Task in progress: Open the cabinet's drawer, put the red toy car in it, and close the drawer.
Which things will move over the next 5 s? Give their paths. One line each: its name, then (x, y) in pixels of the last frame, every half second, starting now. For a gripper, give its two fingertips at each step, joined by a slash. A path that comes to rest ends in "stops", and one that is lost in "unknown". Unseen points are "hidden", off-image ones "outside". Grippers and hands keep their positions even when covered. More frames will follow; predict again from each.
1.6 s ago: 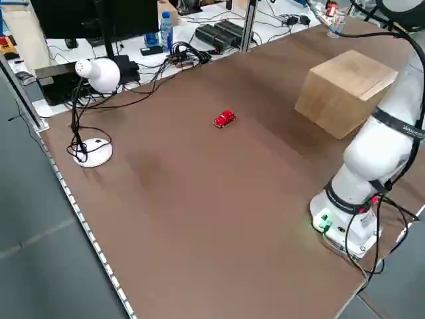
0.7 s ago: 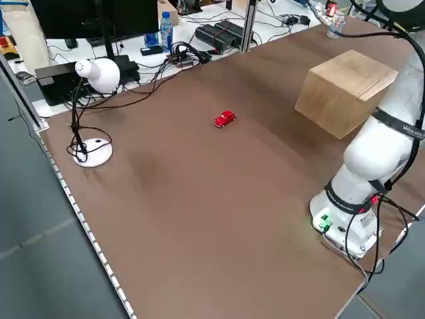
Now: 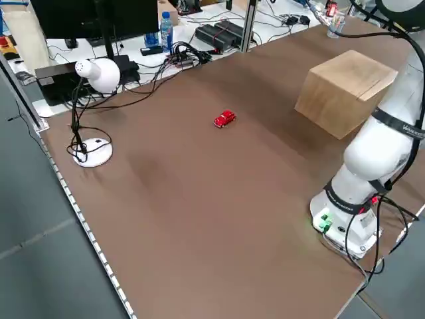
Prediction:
black two-finger gripper: outside outside outside outside (306, 18)/(289, 23) (309, 34)/(299, 40) (313, 51)/(308, 57) (314, 58)/(312, 64) (315, 59)/(313, 65) stops

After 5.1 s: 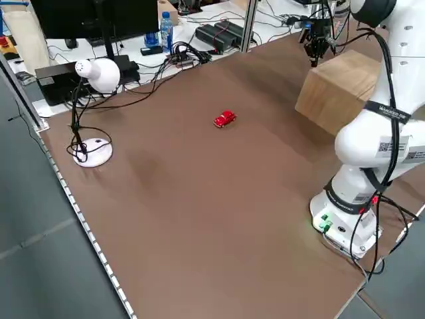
wooden cabinet drawer: hidden hidden hidden hidden hidden hidden hidden (339, 78) (337, 76) (332, 74) (328, 71)
black two-finger gripper: (316, 61)/(314, 67) (317, 62)/(314, 67) (317, 62)/(314, 68) (318, 62)/(315, 68) (318, 62)/(315, 68) (318, 62)/(315, 68) (317, 62)/(314, 67) (316, 62)/(314, 67) (314, 61)/(314, 67) (311, 59)/(314, 67) (308, 56)/(314, 67)

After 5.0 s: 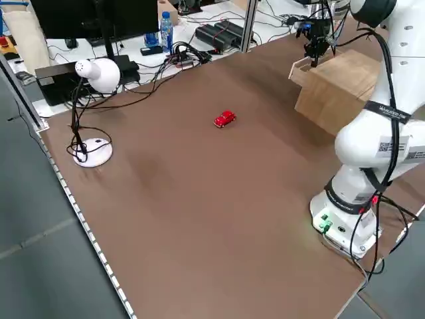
black two-finger gripper: (308, 56)/(314, 67) (303, 54)/(314, 67) (301, 54)/(314, 67) (299, 53)/(314, 67) (298, 54)/(314, 67) (303, 57)/(311, 67) (303, 61)/(304, 68) (278, 67)/(280, 75) (254, 74)/(255, 83) (233, 82)/(235, 90) (224, 91)/(234, 101)

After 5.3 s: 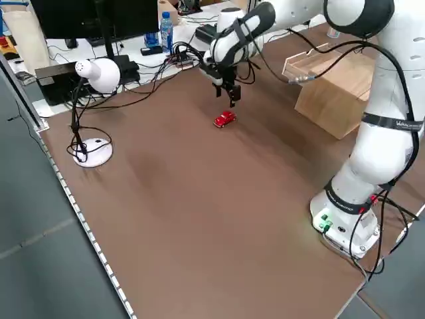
red toy car: (224, 119) (224, 119) (224, 119) (224, 119) (233, 105) (248, 81) (265, 60) (295, 45) (304, 50) (313, 55) (313, 60)
black two-finger gripper: (218, 96)/(232, 107) (219, 104)/(234, 114) (220, 110)/(234, 120) (222, 113)/(232, 120) (232, 100)/(240, 106) (247, 77)/(255, 82) (265, 55)/(272, 60) (294, 41)/(301, 46) (303, 46)/(311, 50) (313, 50)/(321, 55) (312, 54)/(321, 58)

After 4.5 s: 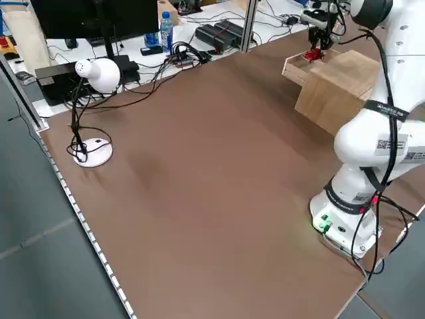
red toy car: (313, 55) (313, 60) (313, 64) (312, 68) stops
black two-finger gripper: (313, 50)/(321, 55) (312, 54)/(321, 58) (311, 57)/(321, 62) (309, 60)/(321, 65) (304, 43)/(317, 50) (299, 27)/(312, 35) (291, 26)/(297, 33) (286, 27)/(287, 32) (294, 34)/(295, 38) (302, 41)/(304, 44) (309, 46)/(311, 49)

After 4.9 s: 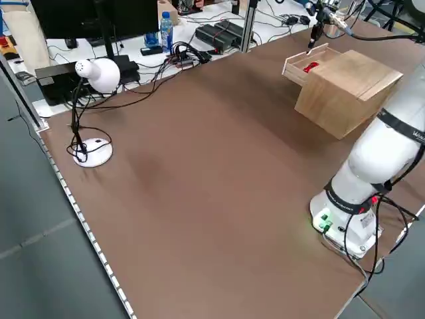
wooden cabinet drawer: (321, 67) (325, 69) (328, 71) (332, 73) hidden hidden hidden hidden hidden hidden hidden
black two-finger gripper: (309, 46)/(310, 49) (312, 49)/(314, 51) (315, 52)/(317, 54) (319, 54)/(321, 56) (324, 56)/(326, 58) (329, 57)/(331, 59) (330, 47)/(332, 49) (329, 30)/(331, 32) (328, 13)/(330, 15) outside outside

